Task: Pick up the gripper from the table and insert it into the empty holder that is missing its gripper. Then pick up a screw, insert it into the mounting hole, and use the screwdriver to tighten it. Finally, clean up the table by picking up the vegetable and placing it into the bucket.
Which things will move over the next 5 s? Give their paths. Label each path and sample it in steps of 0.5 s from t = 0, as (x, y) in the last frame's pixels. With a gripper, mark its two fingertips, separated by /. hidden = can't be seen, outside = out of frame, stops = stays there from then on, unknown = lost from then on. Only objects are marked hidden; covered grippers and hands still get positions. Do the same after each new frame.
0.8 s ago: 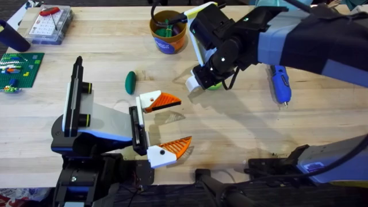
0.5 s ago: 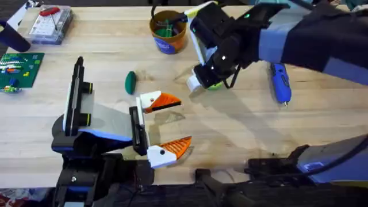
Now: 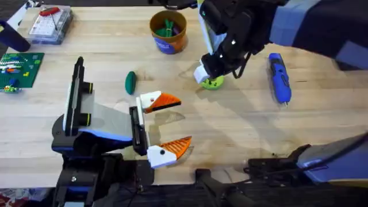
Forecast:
small black screw: (210, 83) (210, 83) hidden hidden hidden hidden hidden (210, 53) hidden hidden hidden
robot's right gripper: (206, 79)/(220, 73) (206, 86)/(220, 79) (208, 85)/(216, 81) (210, 84)/(213, 82) (212, 83)/(212, 83) (212, 83)/(212, 83) (214, 66)/(214, 66) (213, 47)/(213, 47) (185, 67)/(185, 67) (154, 84)/(154, 84) (152, 85)/(152, 85)

